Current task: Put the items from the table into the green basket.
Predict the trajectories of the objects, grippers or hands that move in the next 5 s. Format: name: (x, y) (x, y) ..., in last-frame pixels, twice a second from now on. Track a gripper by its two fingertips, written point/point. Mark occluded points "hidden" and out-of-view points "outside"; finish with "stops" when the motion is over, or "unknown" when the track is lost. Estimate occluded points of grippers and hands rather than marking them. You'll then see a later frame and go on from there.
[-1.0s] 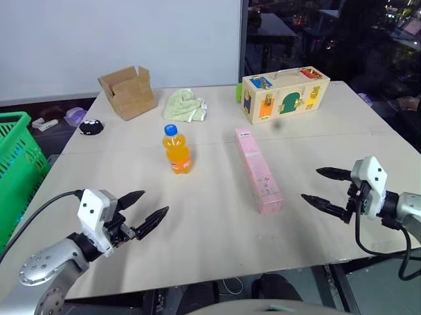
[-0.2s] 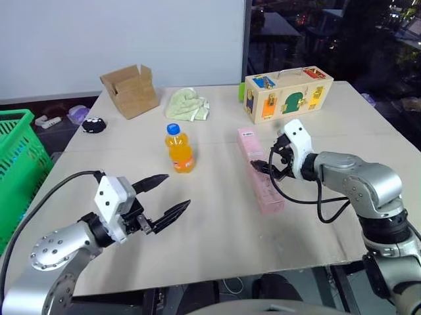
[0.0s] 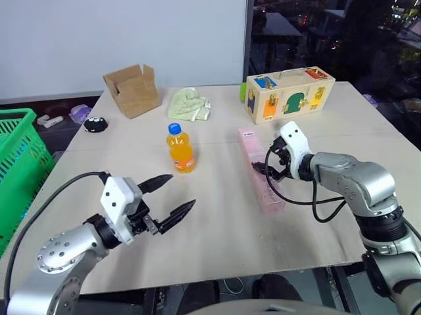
long pink box: (261, 170) (262, 171) (263, 170) (245, 171) (230, 167) (182, 158) (130, 140) (66, 168) (13, 144) (1, 132) hidden
orange soda bottle: (180, 149) (181, 149) (184, 149) (174, 150) (176, 150) (176, 150) (178, 149) (211, 143) (230, 142) (224, 140) (211, 142)
left gripper: (173, 175)/(195, 199) (175, 180)/(198, 203) (176, 183)/(199, 198) (208, 161)/(218, 163) (212, 159)/(223, 155) (187, 149)/(196, 141) (149, 136)/(155, 128) (78, 152)/(76, 144) outside outside outside
right gripper: (269, 148)/(252, 164) (265, 161)/(248, 174) (270, 167)/(255, 180) (257, 174)/(244, 187) (250, 176)/(237, 190) (244, 168)/(234, 190) (241, 150)/(236, 180) (201, 154)/(201, 191) (180, 121)/(164, 154) (151, 84)/(126, 121) (187, 100)/(166, 135)

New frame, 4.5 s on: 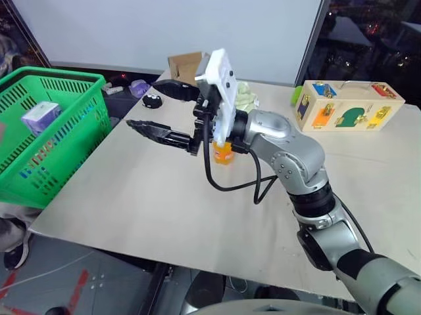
long pink box: (1, 132) hidden hidden hidden hidden hidden (3, 151) (2, 151) (3, 147) (7, 139) (7, 141)
orange soda bottle: (224, 140) (211, 142) (197, 144) (180, 148) (163, 144) (118, 122) hidden hidden hidden hidden hidden
left gripper: outside outside outside (170, 139)/(190, 152) (164, 132)/(182, 140) (122, 113)/(140, 112) outside outside outside outside outside
right gripper: (151, 84)/(126, 121) (187, 100)/(166, 135) (224, 117)/(207, 149) (250, 127)/(235, 158) (251, 129)/(235, 160) (221, 121)/(210, 160) (199, 125)/(192, 167) (191, 126)/(185, 169) (190, 126)/(185, 170) (185, 127)/(182, 173) (186, 129)/(183, 175)

